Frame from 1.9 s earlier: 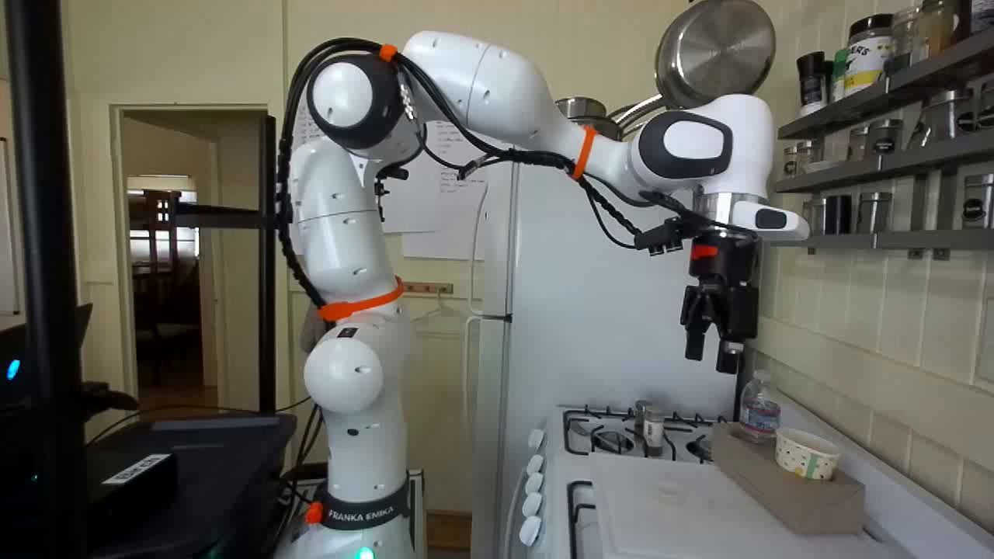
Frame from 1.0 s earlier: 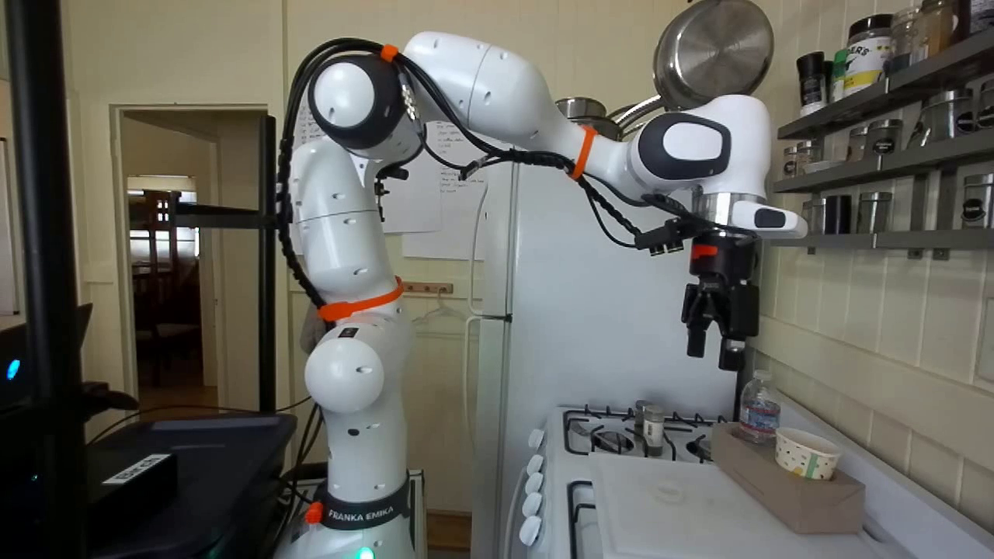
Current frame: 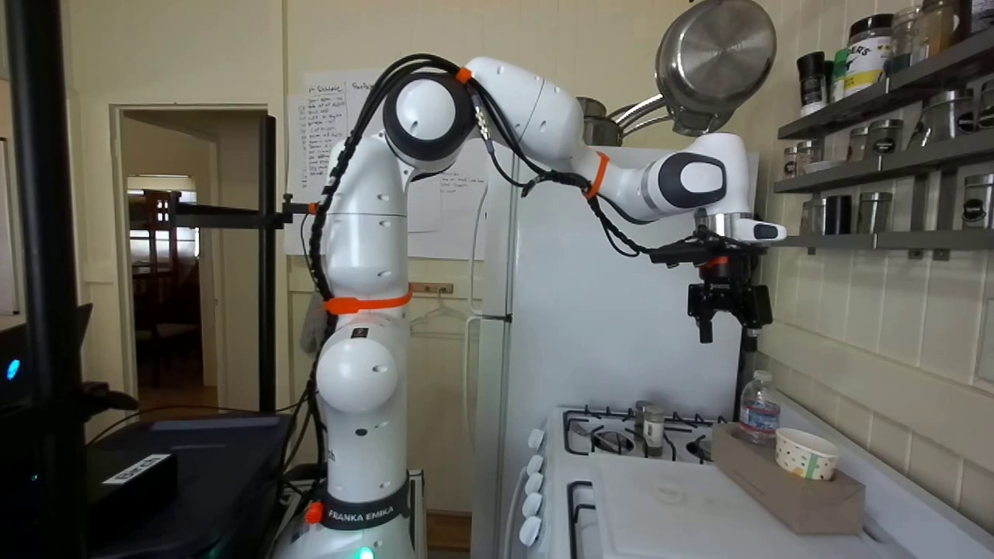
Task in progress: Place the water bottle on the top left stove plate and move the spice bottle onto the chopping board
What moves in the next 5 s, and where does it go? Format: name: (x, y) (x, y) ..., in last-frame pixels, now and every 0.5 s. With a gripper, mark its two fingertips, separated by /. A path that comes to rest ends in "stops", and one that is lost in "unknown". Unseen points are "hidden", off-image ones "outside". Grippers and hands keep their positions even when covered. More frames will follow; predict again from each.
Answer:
clear plastic water bottle: (760, 425) (760, 425) (760, 425) (760, 425) (759, 425) (758, 424) (755, 419) (756, 409) (755, 389) (729, 357) (710, 366)
brown cardboard cup holder box: (786, 478) (786, 478) (786, 478) (786, 478) (786, 478) (786, 478) (786, 479) (791, 483) (801, 492) stops
patterned paper cup: (806, 457) (806, 457) (806, 457) (806, 457) (806, 457) (806, 457) (812, 458) (825, 461) (834, 466) stops
gripper: (751, 352)/(709, 345) (774, 369)/(733, 355) (773, 369)/(732, 357) (783, 378)/(742, 365) (781, 380)/(744, 368) (774, 382)/(750, 373) (765, 382)/(751, 377) (772, 366)/(758, 362) (764, 343)/(751, 339) (734, 309)/(721, 307) (718, 331)/(705, 328)

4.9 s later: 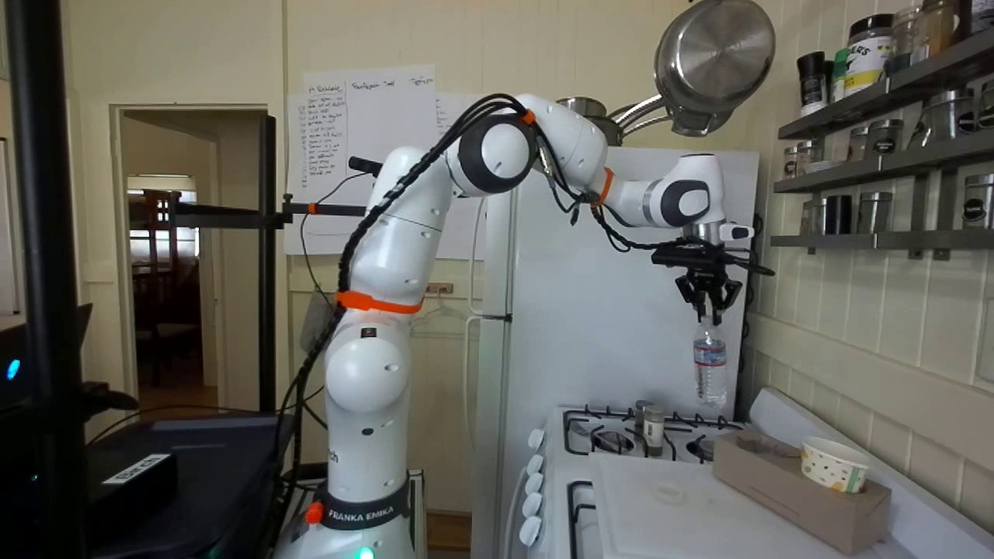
clear plastic water bottle: (710, 363) (711, 374) (714, 385) (714, 389) (716, 391) (717, 393) (713, 394) (707, 396) (711, 400) stops
gripper: (718, 325)/(705, 323) (720, 337)/(707, 334) (723, 353)/(710, 350) (720, 355)/(708, 352) (725, 360)/(712, 357) (724, 363)/(712, 360) (719, 365)/(706, 362) (713, 366)/(701, 363) (713, 373)/(700, 369) (727, 369)/(696, 360) (758, 355)/(721, 344)

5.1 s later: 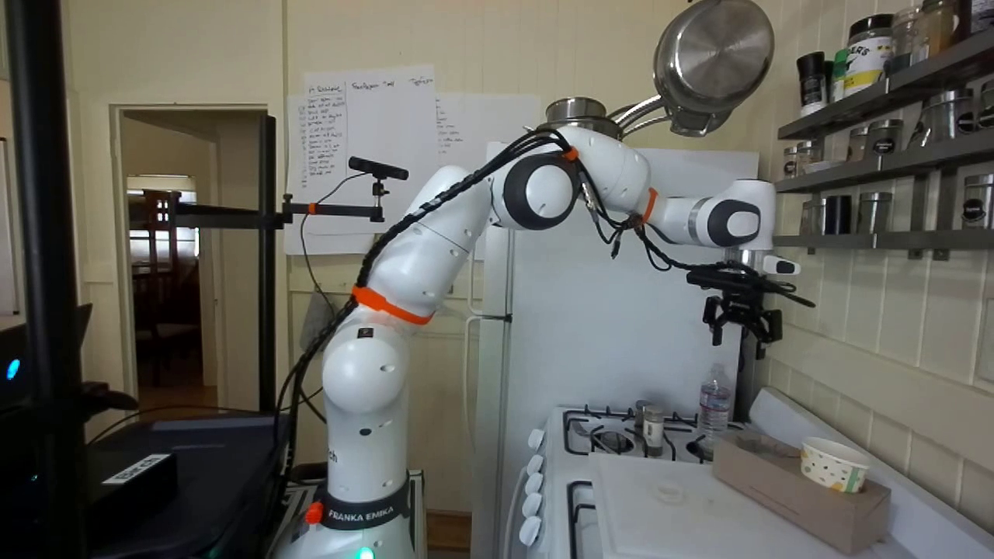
brown cardboard cup holder box: (801, 492) (801, 492) (801, 492) (801, 492) (799, 491) (780, 480) (792, 486) (805, 498) (807, 497) (799, 488) (779, 488)
patterned paper cup: (834, 466) (834, 466) (834, 466) (834, 466) (831, 464) (812, 454) (829, 460) (847, 469) (846, 460) (831, 446) (807, 448)
gripper: (760, 360)/(720, 347) (756, 377)/(711, 360) (752, 406)/(706, 392) (752, 437)/(706, 419) (759, 442)/(713, 427) (733, 441)/(705, 432) (730, 451)/(726, 450) (728, 473)/(723, 472) (715, 464)/(710, 464) (724, 469)/(719, 469) (717, 489)/(713, 489)

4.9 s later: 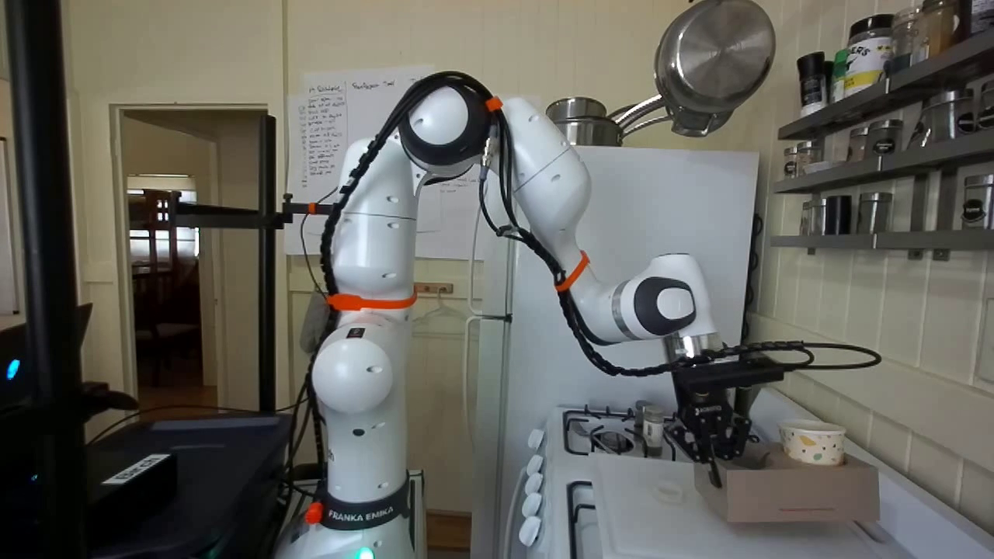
glass spice bottle with white label: (654, 430) (654, 430) (654, 430) (654, 430) (654, 430) (654, 430) (654, 430) (654, 430) (653, 421) (653, 412) (651, 398)
brown cardboard cup holder box: (786, 484) (762, 499) stops
patterned paper cup: (812, 444) (792, 457) (794, 467) stops
gripper: (723, 485)/(719, 486) (702, 492)/(692, 494) (730, 454)/(689, 468) (723, 394)/(675, 414) (689, 377)/(649, 391) (692, 387)/(651, 400) (677, 409)/(640, 419) (677, 409)/(644, 417) (668, 418)/(643, 421) (661, 418)/(642, 420) (660, 393)/(641, 396)

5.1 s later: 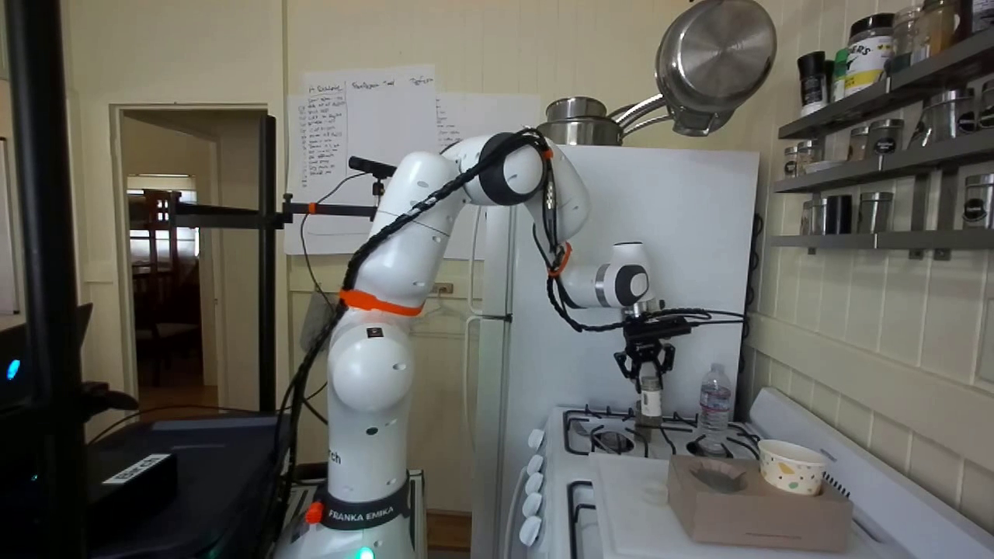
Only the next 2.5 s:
glass spice bottle with white label: (651, 394) (664, 394) (683, 415) (667, 426) (656, 435) (649, 441)
gripper: (659, 389)/(641, 393) (678, 387)/(655, 390) (696, 403)/(671, 404) (683, 419)/(658, 418) (673, 428)/(649, 425) (669, 434)/(638, 429)

